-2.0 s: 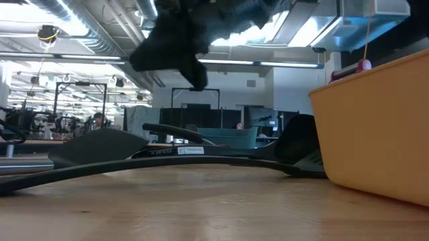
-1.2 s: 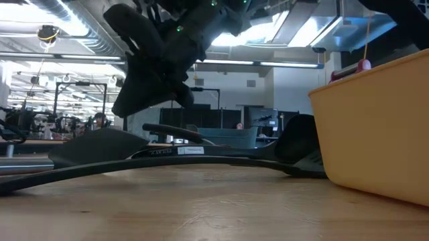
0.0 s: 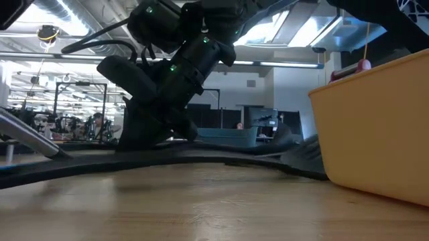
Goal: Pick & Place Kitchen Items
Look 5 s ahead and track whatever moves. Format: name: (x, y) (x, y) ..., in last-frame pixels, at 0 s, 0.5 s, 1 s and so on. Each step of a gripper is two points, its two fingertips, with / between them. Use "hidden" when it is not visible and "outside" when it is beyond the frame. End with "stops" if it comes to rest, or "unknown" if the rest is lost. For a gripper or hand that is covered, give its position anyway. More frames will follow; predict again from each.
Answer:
black spatula with steel shaft: (57, 149) (54, 142) (54, 142) (109, 50) (173, 18) (221, 9) (206, 35) (191, 61) (189, 76) (191, 85) (189, 76)
black ladle with white label: (235, 147) (235, 148) (235, 148) (264, 117) (274, 134) (278, 157) stops
robot's left gripper: outside outside outside outside outside outside (94, 19)/(96, 9) (137, 52)/(138, 46) (158, 74)/(158, 69) (163, 97)/(164, 94) (166, 86)/(166, 85)
robot's right gripper: (119, 153)/(123, 155) (120, 154)/(124, 156) (122, 152)/(126, 154) (126, 25)/(128, 32) outside outside outside outside outside outside/(211, 1) (208, 3)/(210, 7)

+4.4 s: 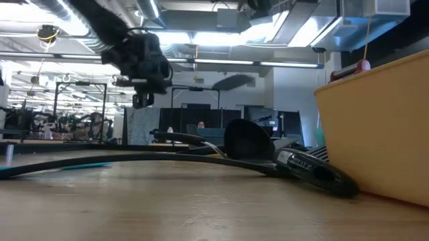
black spatula with steel shaft: (191, 86) (189, 78) (187, 70) (186, 62) (186, 54) (192, 73) (194, 79) (191, 67) (193, 66) stops
robot's left gripper: (165, 93)/(166, 89) (166, 87)/(166, 87) (164, 80)/(165, 80) (166, 73)/(166, 72) (171, 58)/(172, 55) (160, 82)/(161, 79) (161, 74)/(161, 70) (159, 65)/(159, 61) stops
robot's right gripper: outside (208, 1)/(211, 4) (182, 37)/(184, 40) (209, 45)/(209, 47) (213, 53)/(214, 55) (200, 45)/(201, 48) (198, 22)/(198, 25) outside (216, 14)/(218, 17) (219, 23)/(221, 26) (209, 42)/(212, 47)

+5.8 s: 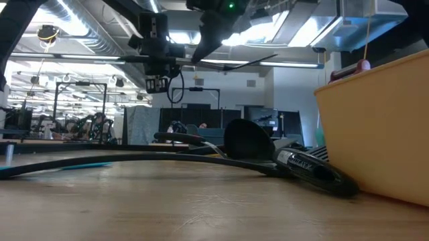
black spatula with steel shaft: (197, 64) (201, 62) (203, 63) (213, 66) (212, 67) (210, 68) (209, 69) (203, 72) (200, 75) (207, 84) (208, 84)
robot's left gripper: (163, 64)/(163, 60) (165, 64)/(165, 59) (166, 64)/(166, 59) (181, 72)/(181, 64) (193, 50)/(193, 44) (188, 45)/(188, 39) (188, 45)/(188, 39) (190, 23)/(191, 18) (190, 19)/(190, 14) (188, 24)/(189, 19) (188, 26)/(188, 21)
robot's right gripper: (192, 59)/(193, 58) (191, 65)/(192, 64) (193, 65)/(194, 64) (197, 68)/(199, 68) (198, 72)/(200, 73) (197, 68)/(199, 70) (192, 68)/(193, 69) (188, 70)/(189, 71) (180, 64)/(181, 66) (192, 73)/(193, 75) (192, 71)/(193, 73)

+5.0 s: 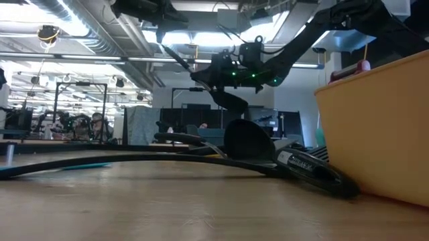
black spatula with steel shaft: (208, 84) (207, 85) (206, 86) (209, 93) (213, 100) (210, 101) (207, 102) (206, 106) (207, 108) (207, 112) (205, 113)
robot's left gripper: (188, 26)/(188, 21) (188, 1)/outside (187, 0)/outside (186, 4)/outside (188, 1)/outside (173, 47)/(176, 42) (151, 68)/(152, 68) (163, 82)/(162, 84) (170, 85)/(168, 90) (157, 99)/(152, 105) (147, 84)/(150, 88)
robot's right gripper: (192, 71)/(193, 73) (190, 74)/(191, 76) (184, 73)/(185, 75) (187, 84)/(189, 87) (196, 91)/(198, 94) (190, 90)/(192, 93) (185, 94)/(187, 96) (185, 98)/(187, 101) (185, 102)/(188, 105) (184, 106)/(186, 109) (184, 109)/(186, 111)

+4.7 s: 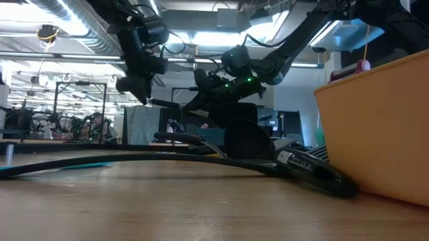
black spatula with steel shaft: (206, 113) (204, 113) (201, 113) (199, 112) (198, 111) (197, 110) (196, 109) (196, 111) (196, 114) (196, 112) (198, 110)
robot's left gripper: (150, 98)/(146, 104) (147, 81)/(157, 76) (140, 90)/(150, 82) (144, 93)/(152, 84) (132, 98)/(141, 89) (136, 98)/(145, 89) (151, 98)/(158, 88) (156, 92)/(161, 83) (155, 92)/(157, 89) (158, 90)/(160, 86) (164, 89)/(166, 86)
robot's right gripper: (184, 107)/(186, 110) (183, 109)/(185, 112) (180, 109)/(182, 111) (176, 105)/(179, 107) (177, 106)/(179, 107) (175, 103)/(177, 105) (174, 102)/(177, 103) (174, 101)/(177, 103) (174, 103)/(177, 104) (171, 94)/(178, 98) (181, 74)/(191, 78)

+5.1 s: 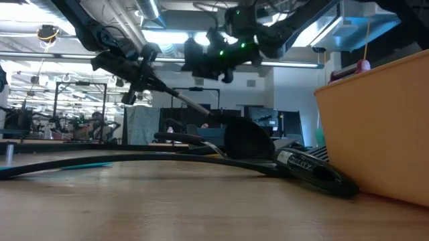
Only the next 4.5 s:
black spatula with steel shaft: (200, 109) (198, 120) (199, 120) (202, 122) stops
robot's left gripper: (164, 90)/(166, 86) (166, 97)/(168, 94) (173, 100)/(175, 97) (180, 107)/(182, 103) (180, 105)/(183, 100) (177, 109)/(183, 100) (172, 114)/(179, 103) (168, 110)/(176, 96) (155, 102)/(163, 87) (159, 76)/(165, 58)
robot's right gripper: (182, 66)/(193, 71) (196, 18)/(204, 29) (194, 16)/(203, 28) (193, 9)/(201, 22) (192, 8)/(201, 22) (192, 8)/(201, 22) (193, 6)/(201, 20) (193, 6)/(201, 20) (193, 3)/(201, 18) outside

